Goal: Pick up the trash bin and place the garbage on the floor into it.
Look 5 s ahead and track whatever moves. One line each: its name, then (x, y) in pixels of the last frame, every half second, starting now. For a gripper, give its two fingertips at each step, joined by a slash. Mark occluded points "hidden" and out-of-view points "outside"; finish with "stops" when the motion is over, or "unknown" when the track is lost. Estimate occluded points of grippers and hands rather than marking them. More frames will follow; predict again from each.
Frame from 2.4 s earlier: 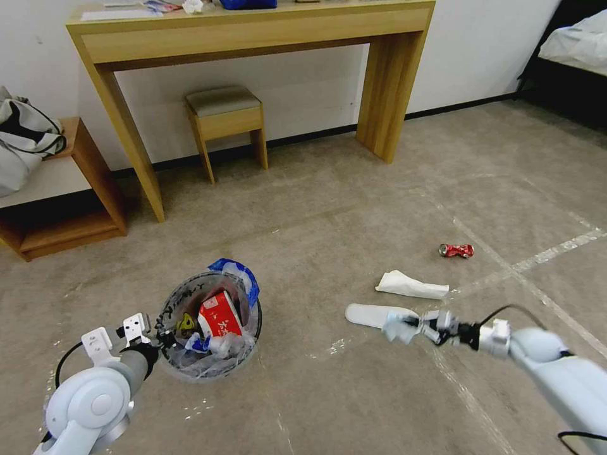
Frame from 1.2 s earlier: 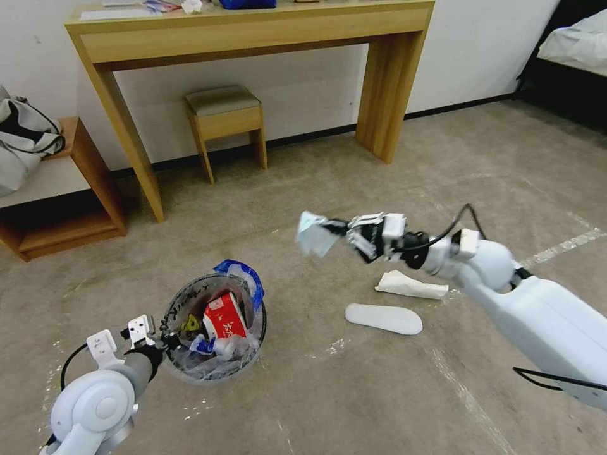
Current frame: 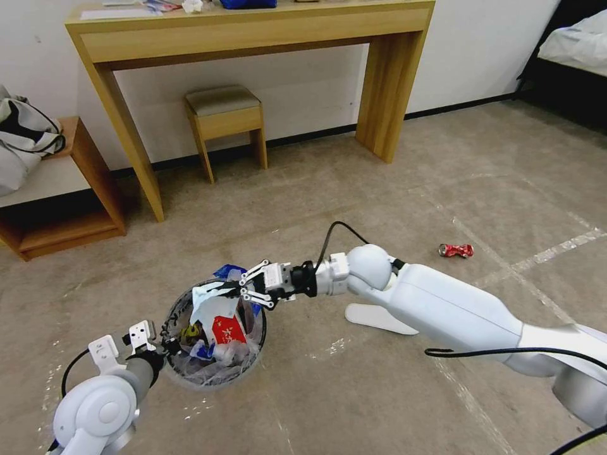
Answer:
light blue face mask: (213, 307) (194, 316) (193, 318) (204, 324) (214, 331) (223, 336) (224, 333) (217, 330) (225, 337) (235, 341) (237, 343)
robot's right gripper: (213, 293)/(213, 293) (194, 302)/(194, 303) (190, 307)/(190, 307) (205, 308)/(205, 309) (207, 292)/(213, 318) (213, 284)/(224, 326) (206, 282)/(220, 323) (198, 274)/(211, 317) (201, 294)/(226, 333) (206, 294)/(238, 321) (186, 289)/(217, 319)

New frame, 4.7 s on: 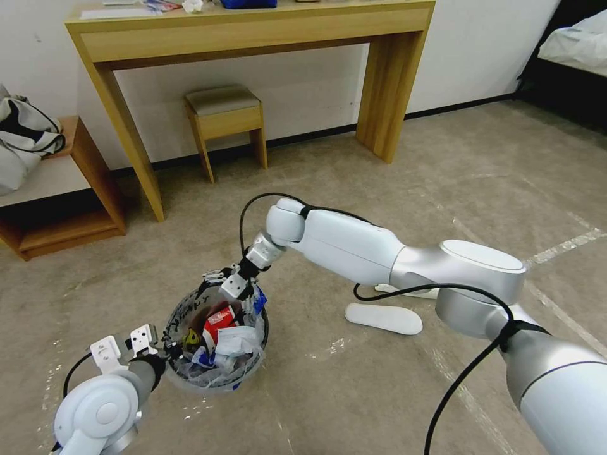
white slipper: (384, 318) (384, 318) (384, 318) (384, 318) (384, 318) (384, 318) (384, 320) (387, 334) (390, 349) (393, 358) (394, 361)
robot's right gripper: (199, 295)/(231, 322) (181, 268)/(210, 303) (291, 132)/(277, 180) (431, 179)/(392, 195) (475, 230)/(431, 232) (487, 278)/(440, 276) (479, 285)/(433, 283) (473, 286)/(428, 284) (468, 286)/(423, 285) (468, 274)/(423, 277) (456, 242)/(416, 258)

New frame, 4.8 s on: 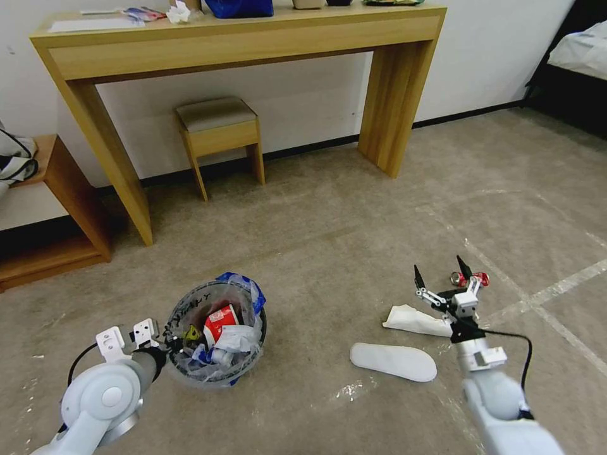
trash bin with plastic liner: (216, 331) (216, 332) (215, 333) (215, 334) (217, 336) (220, 337) (222, 338) (225, 340) (226, 340) (229, 340) (232, 340)
light blue face mask: (237, 339) (237, 340) (236, 341) (237, 342) (239, 344) (241, 345) (243, 347) (246, 347) (247, 348) (250, 348) (252, 349)
robot's left gripper: (182, 338)/(182, 338) (181, 338)/(181, 338) (182, 341)/(182, 341) (181, 342)/(181, 342) (183, 344)/(183, 343) (186, 344)/(186, 344) (189, 345)/(189, 345) (191, 346)/(191, 346) (192, 345)/(193, 345) (195, 345)/(195, 345) (198, 345)/(198, 345)
robot's right gripper: (459, 257)/(417, 267) (407, 247)/(388, 280) (396, 304)/(400, 340) (403, 330)/(412, 365) (412, 339)/(419, 373) (425, 334)/(427, 366) (422, 339)/(420, 369) (420, 343)/(417, 372) (420, 343)/(415, 371) (418, 347)/(411, 374) (420, 348)/(412, 375)

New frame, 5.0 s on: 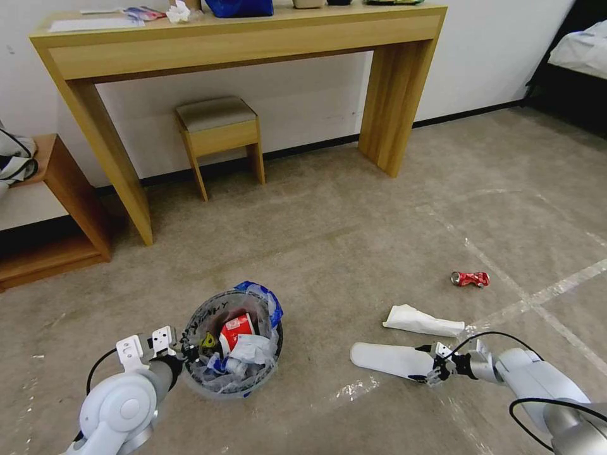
white slipper: (394, 361) (394, 361) (394, 361) (393, 361) (392, 361) (388, 360) (387, 329) (387, 290) (387, 250) (312, 251) (218, 260)
robot's right gripper: (420, 348)/(412, 375) (422, 347)/(412, 373) (421, 348)/(412, 374) (412, 346)/(404, 373) (408, 349)/(399, 375) (403, 350)/(396, 374) (397, 356)/(394, 365) (400, 347)/(400, 348) (407, 271)/(406, 272) (367, 195)/(366, 196) (267, 228)/(267, 230)

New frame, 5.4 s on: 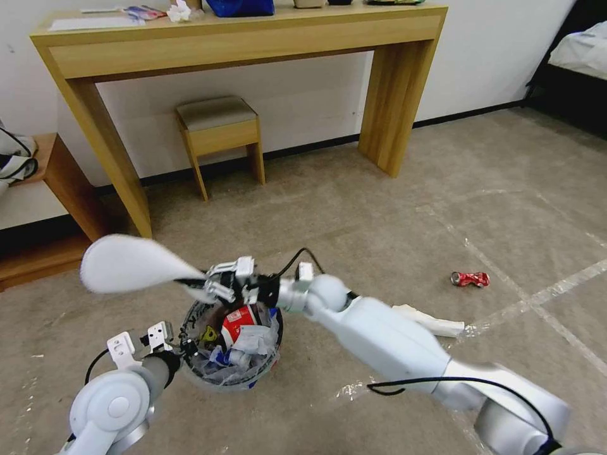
white slipper: (143, 268) (133, 305) (138, 312) (142, 303) (145, 292) (153, 299) (160, 306) (165, 312) (165, 318) (171, 314) (201, 323)
robot's right gripper: (181, 273)/(181, 274) (164, 307)/(163, 309) (173, 318)/(172, 319) (173, 308)/(172, 309) (179, 296)/(179, 297) (190, 302)/(189, 303) (192, 311)/(191, 313) (195, 317)/(194, 319) (195, 320)/(195, 321) (201, 309)/(197, 326) (213, 294)/(206, 333)

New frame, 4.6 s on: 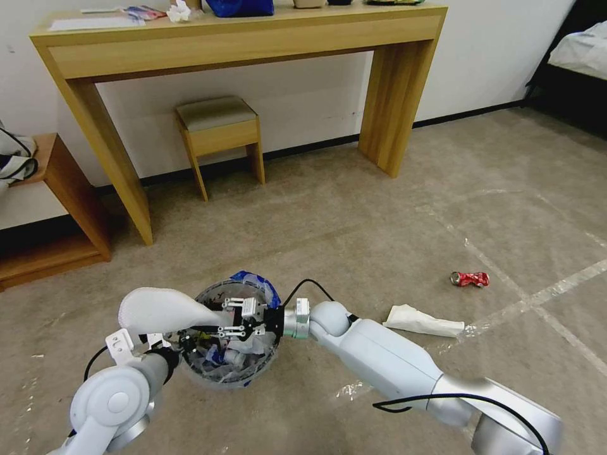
white slipper: (173, 313) (208, 325) (215, 328) (214, 329) (211, 329) (211, 327) (214, 323) stops
robot's right gripper: (202, 304)/(198, 326) (215, 292)/(207, 332) (226, 286)/(219, 327) (242, 234)/(230, 276) (340, 156)/(310, 182) (457, 175)/(414, 184) (559, 224)/(501, 222) (572, 268)/(511, 260) (561, 272)/(500, 267) (554, 271)/(494, 267) (537, 270)/(480, 267)

